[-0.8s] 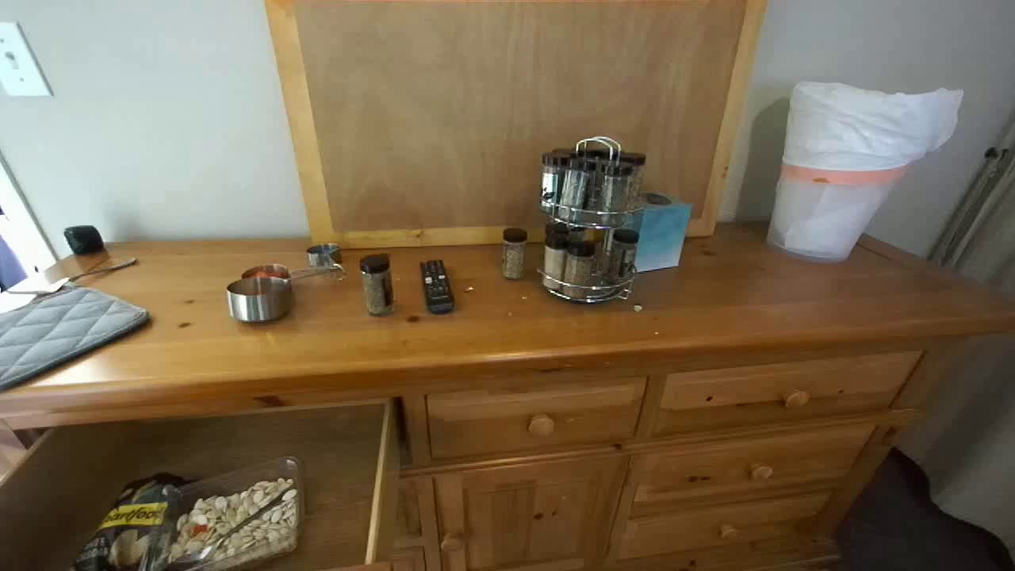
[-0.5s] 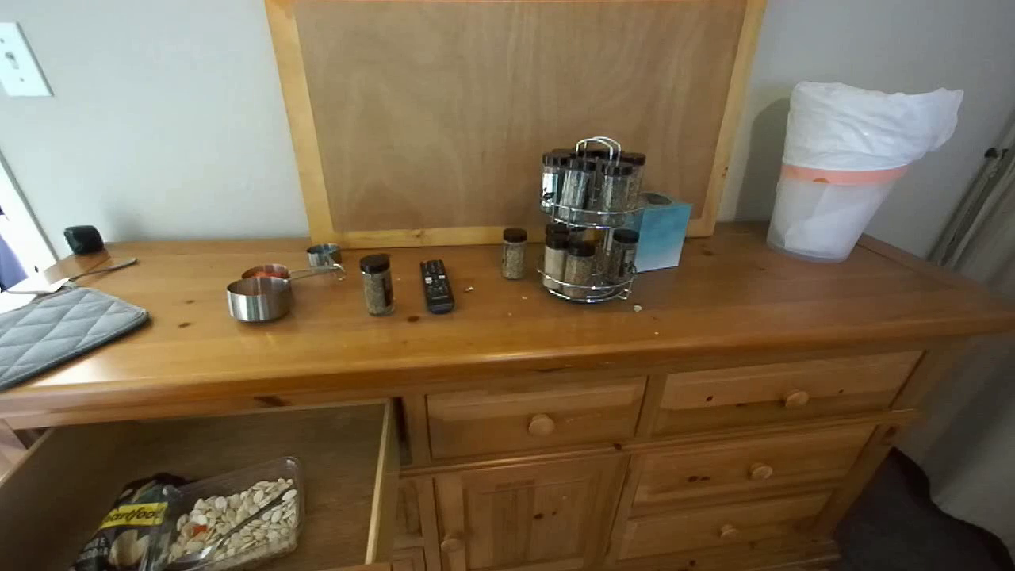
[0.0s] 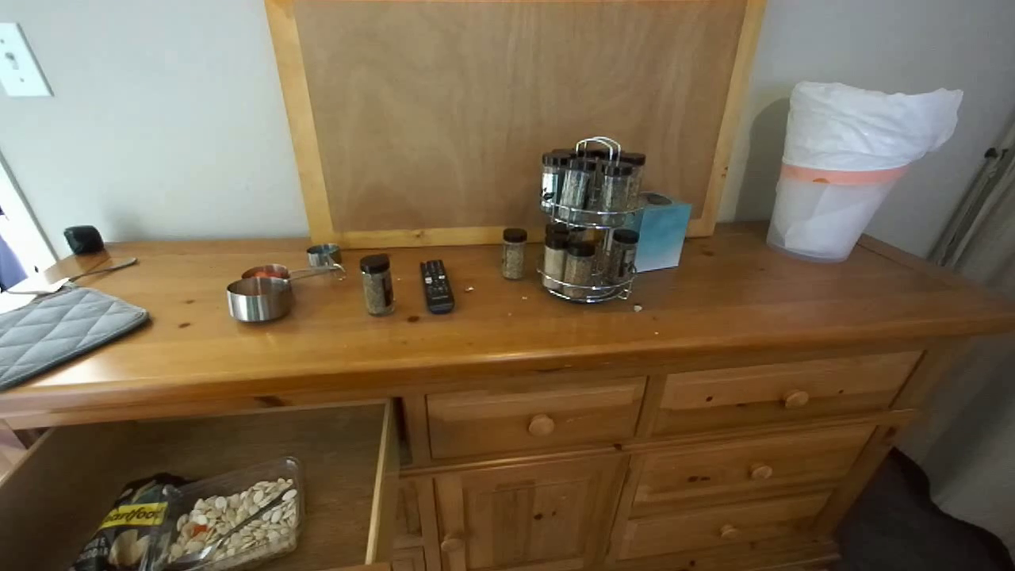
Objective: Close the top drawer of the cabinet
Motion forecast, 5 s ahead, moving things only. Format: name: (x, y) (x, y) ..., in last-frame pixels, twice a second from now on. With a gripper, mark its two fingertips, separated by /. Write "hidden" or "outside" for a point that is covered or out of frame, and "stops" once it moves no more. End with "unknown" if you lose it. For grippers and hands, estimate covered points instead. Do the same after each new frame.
gripper: outside (8, 407)/outside (79, 495)/outside outside outside outside outside outside outside outside outside

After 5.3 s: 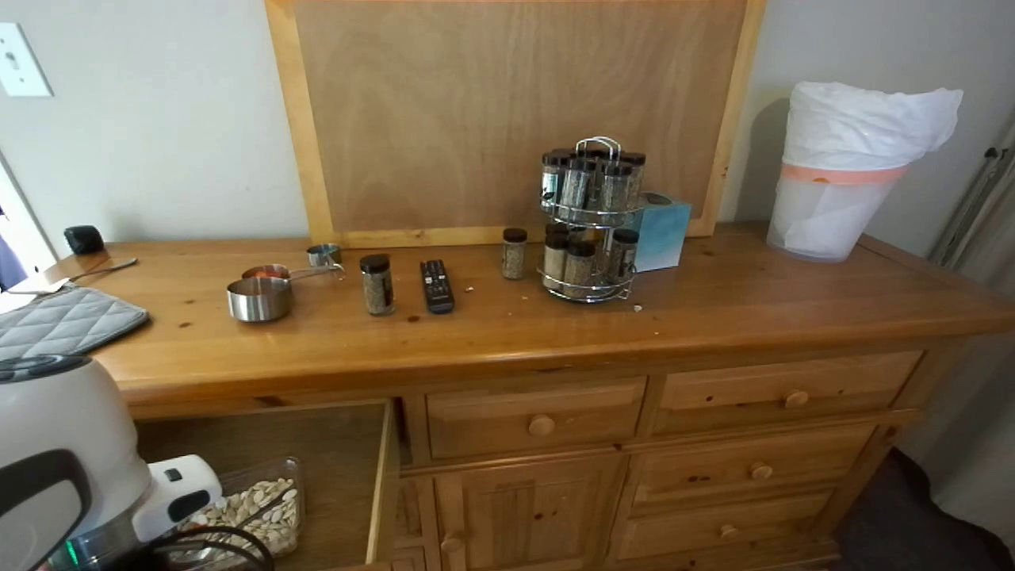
wooden drawer: (193, 504) (201, 494) (207, 483) (211, 477) (214, 470) (219, 459) (222, 450) (225, 441) stops
clear plastic container of beans: (232, 520) (239, 504) (247, 484) (251, 473) (255, 462) (259, 450) hidden hidden hidden hidden hidden
gripper: outside outside (237, 568)/outside (239, 565)/outside (231, 557)/(155, 567) (252, 497)/(186, 504) (270, 443)/(212, 450) (270, 451)/(213, 458) (253, 489)/(189, 496) (227, 476)/(153, 484) (278, 378)/(211, 383)

